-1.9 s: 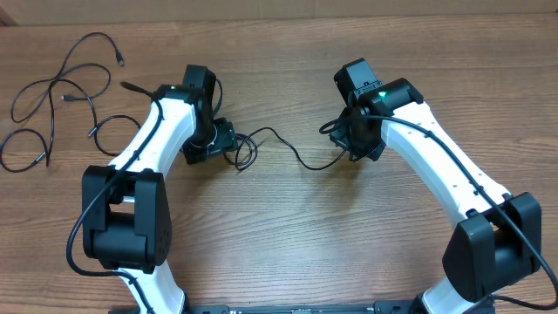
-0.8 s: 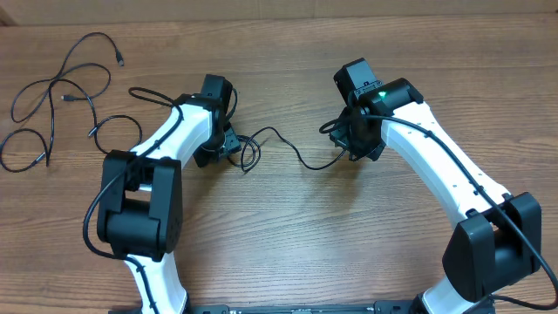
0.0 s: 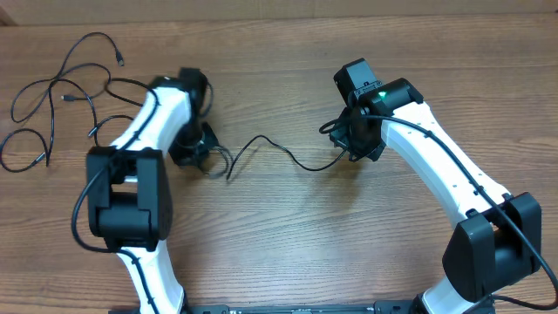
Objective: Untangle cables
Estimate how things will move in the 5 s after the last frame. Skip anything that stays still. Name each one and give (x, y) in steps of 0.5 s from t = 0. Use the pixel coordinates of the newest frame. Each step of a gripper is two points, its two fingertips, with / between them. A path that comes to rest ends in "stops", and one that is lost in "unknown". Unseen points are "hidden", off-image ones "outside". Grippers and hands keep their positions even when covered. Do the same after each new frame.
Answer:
short black USB cable: (270, 152) (276, 156) (281, 155) (267, 156) (269, 156) (281, 156) (300, 157) (305, 160) (307, 160) (303, 158) (288, 151)
robot's left gripper: (197, 163)/(197, 163) (178, 116)/(179, 116) (155, 133)/(166, 128) (223, 148)/(243, 142) (248, 165)/(270, 164) (219, 134)/(264, 136) (230, 154)/(265, 151) (233, 158)/(263, 153) (239, 177)/(265, 174) (237, 165)/(256, 165) (209, 174)/(209, 174)
robot's right gripper: (349, 147)/(349, 147) (325, 142)/(325, 142) (359, 143)/(359, 143) (322, 141)/(322, 141) (326, 140)/(326, 140) (367, 123)/(367, 123) (374, 121)/(374, 121) stops

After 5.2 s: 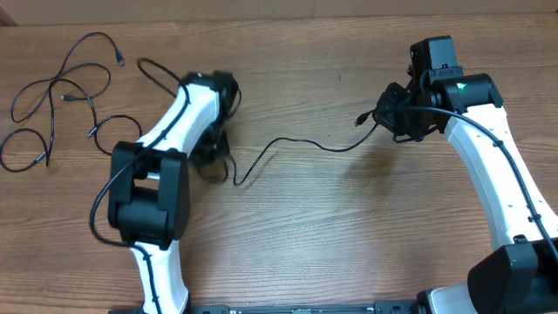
short black USB cable: (282, 148) (294, 139) (294, 139) (294, 139) (294, 138) (295, 137) (300, 137) stops
robot's left gripper: (197, 162)/(197, 162) (189, 113)/(197, 111) (218, 137)/(250, 131) (224, 146)/(250, 142) (239, 136)/(248, 135) (235, 145)/(236, 145) (220, 94)/(220, 94) (219, 101)/(219, 101) (166, 116)/(192, 102) (150, 125)/(192, 100) (149, 125)/(192, 99)
robot's right gripper: (379, 119)/(379, 119) (379, 119)/(380, 119) (379, 119)/(380, 119) (379, 118)/(380, 119) (379, 118)/(380, 118) (385, 117)/(385, 117) (385, 125)/(387, 126) (341, 117)/(364, 129) (279, 117)/(315, 128) (250, 122)/(284, 137) (254, 114)/(275, 126)

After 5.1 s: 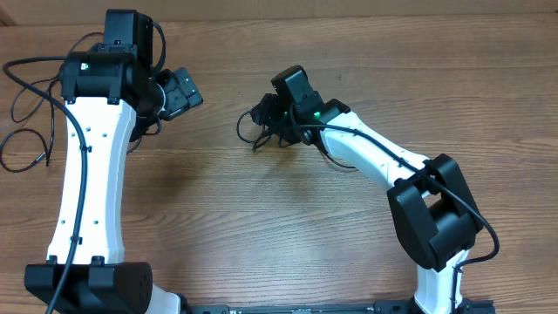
short black USB cable: (301, 140) (279, 126) (258, 113) (265, 98) (273, 93) (283, 100) (288, 110) (283, 120) (284, 120) (276, 127) (283, 133)
robot's left gripper: (149, 125)/(192, 99) (150, 125)/(193, 100) (176, 124)/(218, 103) (205, 135)/(247, 118) (231, 138)/(253, 132) (214, 144)/(219, 143) (199, 142)/(199, 142) (176, 142)/(180, 141) (179, 141)/(181, 140) (180, 141)/(180, 141) (156, 151)/(183, 140)
robot's right gripper: (256, 113)/(275, 125) (258, 125)/(258, 125) (260, 96)/(260, 96) (266, 73)/(266, 73) (273, 63)/(273, 63) (324, 70)/(324, 70) (353, 90)/(353, 90) (375, 92)/(375, 92) (376, 95)/(376, 95) (364, 98)/(364, 98) (346, 108)/(346, 108)

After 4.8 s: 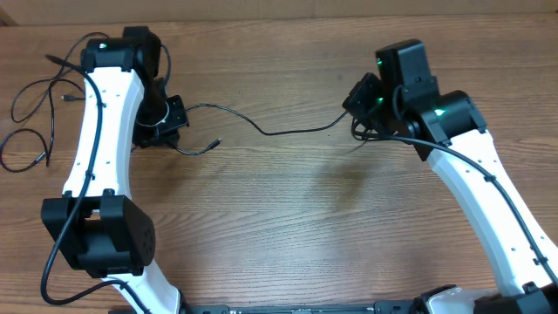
short black USB cable: (270, 132) (303, 134) (306, 126) (298, 121) (279, 121) (279, 124) (266, 141) (253, 158) (134, 185) (98, 200) (74, 197)
robot's left gripper: (174, 144)/(175, 144) (148, 152)/(192, 136) (214, 135)/(246, 117) (246, 139)/(267, 95) (267, 129)/(278, 95) (269, 116)/(270, 110) (261, 114)/(261, 114) (226, 127)/(226, 127) (115, 152)/(115, 152) (43, 184)/(43, 184) (7, 180)/(7, 180)
robot's right gripper: (351, 103)/(351, 103) (339, 112)/(339, 112) (320, 101)/(320, 101) (304, 93)/(304, 93) (283, 95)/(283, 95) (285, 93)/(285, 93) (279, 89)/(310, 121) (346, 108)/(382, 137) (361, 114)/(398, 142) (359, 114)/(397, 141) (350, 119)/(388, 143)

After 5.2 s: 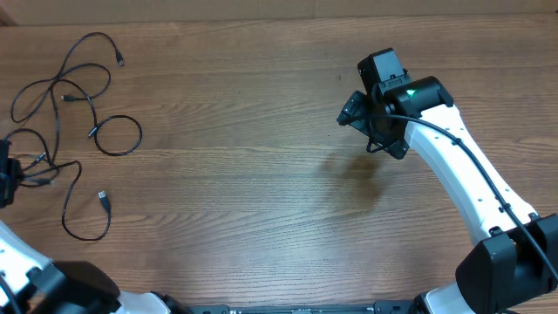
short black USB cable: (66, 194) (61, 222) (60, 231) (61, 229) stops
robot's left gripper: (21, 177)/(21, 177) (4, 217)/(4, 216) outside (24, 226)/(23, 215) (34, 223)/(32, 199) (64, 198)/(76, 163) (80, 211)/(105, 185) (112, 225)/(131, 204) (91, 220)/(114, 187) (109, 232)/(128, 202) (113, 235)/(133, 207)
robot's right gripper: (350, 120)/(388, 143) (349, 119)/(388, 142) (346, 118)/(384, 140) (345, 117)/(384, 139) (345, 117)/(384, 139) (340, 115)/(378, 137) stops

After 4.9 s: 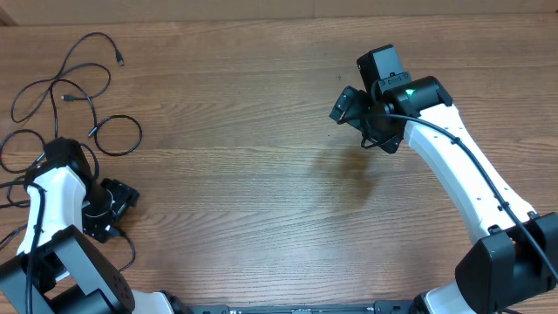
short black USB cable: (63, 226) (63, 226) (63, 226) (67, 219) (71, 212) (78, 204) (83, 197) (86, 195) stops
robot's left gripper: (113, 234)/(133, 207) (125, 245)/(141, 221) (119, 243)/(134, 222) (125, 237)/(131, 227) (134, 206)/(134, 206) (152, 176)/(152, 175) (156, 186)/(163, 158) (92, 169)/(118, 133) (25, 230)/(45, 188) (9, 245)/(22, 205) outside/(6, 211)

